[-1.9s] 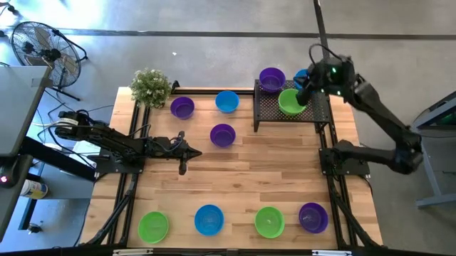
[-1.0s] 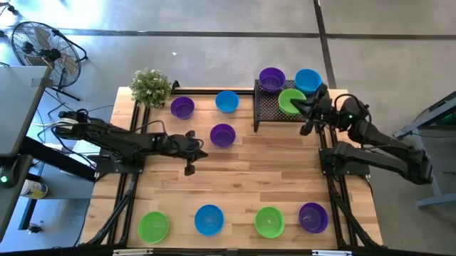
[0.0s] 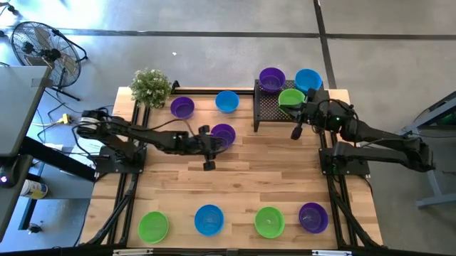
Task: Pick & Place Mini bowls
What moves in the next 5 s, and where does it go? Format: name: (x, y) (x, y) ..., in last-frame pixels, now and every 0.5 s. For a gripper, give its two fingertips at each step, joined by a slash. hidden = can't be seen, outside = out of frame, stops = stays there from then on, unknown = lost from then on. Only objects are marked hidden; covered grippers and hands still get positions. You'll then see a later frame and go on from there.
purple mini bowl: (222, 135) (222, 135) (218, 134) (239, 146) (248, 151) (247, 151) (247, 151) (247, 151) (247, 151) (246, 148) (246, 145)
robot's left gripper: (221, 144)/(222, 151) (221, 141)/(222, 149) (222, 147)/(222, 147) (242, 163)/(242, 163) (249, 162)/(249, 163) (244, 161)/(243, 164) (235, 155)/(235, 155) (214, 153)/(214, 153) stops
robot's right gripper: (280, 106)/(280, 106) (279, 107)/(279, 107) (279, 107)/(279, 107) (279, 107)/(279, 107) (279, 108)/(279, 108) (279, 108)/(279, 108) (279, 108)/(279, 108) (276, 123)/(276, 123) (261, 152)/(261, 148) (251, 163)/(250, 155) (250, 160)/(250, 157)

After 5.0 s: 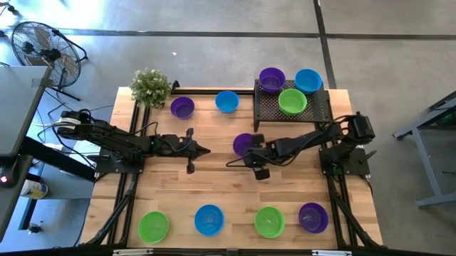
purple mini bowl: (246, 145) (246, 144) (248, 142) (260, 106) (273, 69) (274, 72) (273, 76) (272, 79) stops
robot's right gripper: (250, 160)/(249, 157) (249, 158)/(249, 154) (250, 157)/(250, 157) (262, 122)/(262, 122) (268, 84)/(268, 83) (268, 80)/(268, 80) (268, 86)/(268, 86) stops

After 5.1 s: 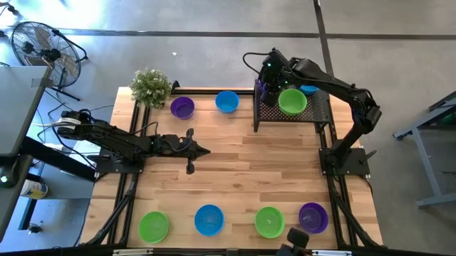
robot's left gripper: (210, 152)/(210, 152) (210, 152)/(210, 152) (210, 152)/(210, 152) (210, 152)/(210, 152) (211, 157)/(211, 157) (211, 166)/(211, 166) (210, 173)/(209, 176) (208, 174)/(208, 181) (208, 175)/(207, 182) (213, 186)/(212, 193) (218, 196)/(216, 203)
robot's right gripper: (266, 89)/(267, 87) (266, 90)/(266, 90) (260, 94)/(260, 94) (262, 123)/(262, 123) (264, 132)/(264, 132) stops

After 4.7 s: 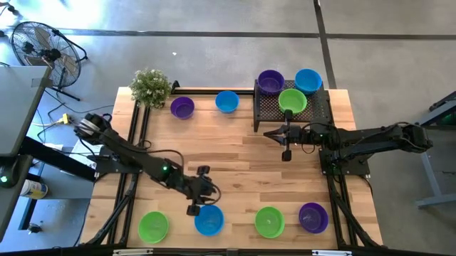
blue mini bowl: (209, 220) (209, 220) (209, 220) (209, 220) (209, 220) (207, 218) (208, 208) (219, 190) (230, 172) (237, 161) (237, 161)
robot's left gripper: (216, 192)/(215, 200) (218, 197)/(216, 204) (217, 199)/(214, 208) (213, 198)/(210, 209) (210, 200)/(207, 212) (207, 207)/(207, 207) (213, 191)/(213, 192) (231, 157)/(231, 157) (234, 148)/(234, 149) stops

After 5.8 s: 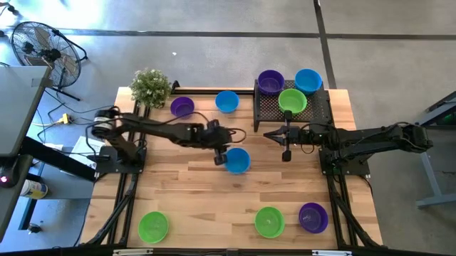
blue mini bowl: (237, 161) (237, 161) (237, 161) (237, 161) (237, 161) (237, 160) (237, 160) (238, 159) (262, 134) (300, 90) (310, 78)
robot's left gripper: (228, 140)/(230, 145) (211, 146)/(211, 146) (205, 148)/(205, 148) stops
robot's right gripper: (263, 135)/(263, 135) (263, 134)/(263, 134) (251, 155)/(251, 153) (247, 168)/(246, 162) (242, 169)/(242, 162) (238, 176)/(237, 167) (238, 174)/(237, 169) (238, 173)/(238, 173) (260, 157)/(260, 157) (295, 97)/(295, 96) (304, 85)/(304, 85)

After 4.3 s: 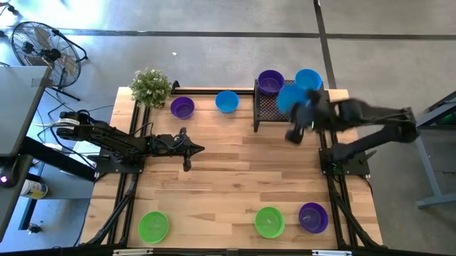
blue mini bowl: (292, 100) (311, 77) (309, 79) stops
green mini bowl: (153, 227) (153, 227) (153, 227) (153, 227) (153, 227) (153, 227) (153, 227) (153, 227) (153, 227) (164, 218) (192, 195)
robot's left gripper: (205, 149)/(205, 149) (205, 149)/(205, 149) (205, 148)/(205, 148) (205, 148)/(205, 148) (205, 148)/(205, 148) (204, 150)/(204, 150) (206, 168)/(206, 168) (180, 200)/(180, 201) (164, 208)/(163, 216) (166, 215)/(165, 218) (182, 200)/(182, 200)
robot's right gripper: (285, 114)/(285, 114) (303, 86)/(303, 86) (305, 85)/(305, 85) (300, 88)/(301, 87) (300, 91)/(302, 88) (280, 105)/(280, 105) (272, 130)/(272, 130) (273, 140)/(273, 140) stops

